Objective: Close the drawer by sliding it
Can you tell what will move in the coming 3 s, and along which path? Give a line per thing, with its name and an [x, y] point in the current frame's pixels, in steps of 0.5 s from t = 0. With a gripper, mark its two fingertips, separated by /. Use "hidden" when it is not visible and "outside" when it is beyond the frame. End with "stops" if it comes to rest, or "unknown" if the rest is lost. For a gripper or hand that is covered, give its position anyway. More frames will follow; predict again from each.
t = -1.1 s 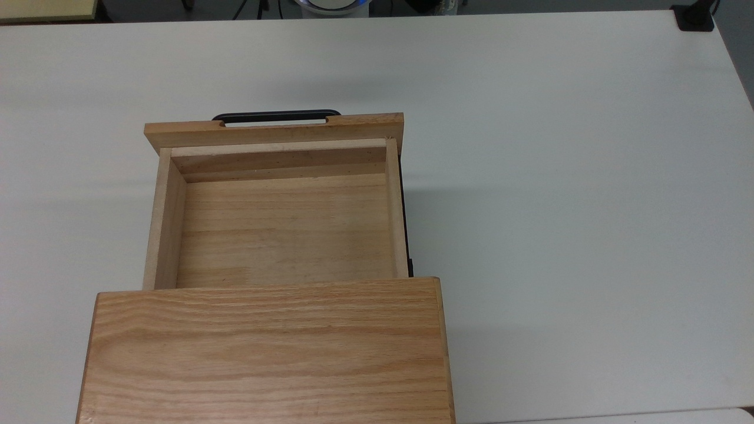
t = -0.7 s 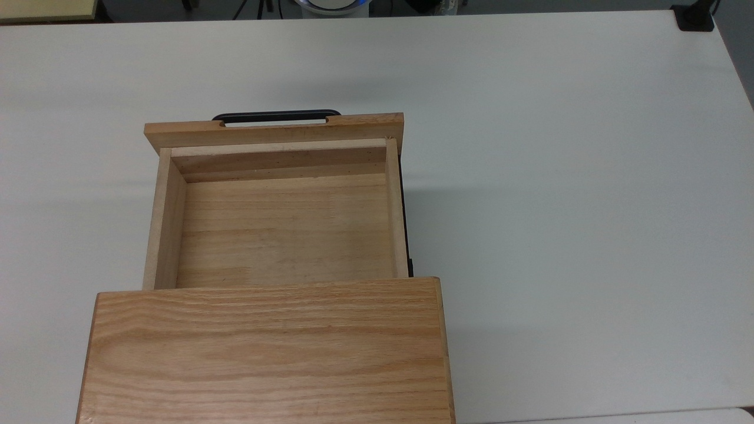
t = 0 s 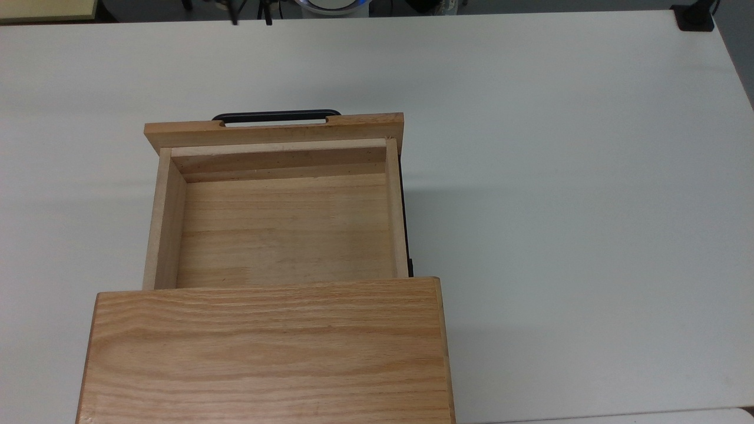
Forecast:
wooden drawer with black handle: [278, 207] [278, 207] [278, 215] [275, 288] [272, 351] [270, 387] [270, 393]
gripper: [241, 26]/[272, 25] [283, 63]/[294, 63] [296, 119]/[299, 119] [284, 183]/[284, 183] [285, 250]/[285, 250] [283, 294]/[283, 294] [270, 282]/[271, 282]

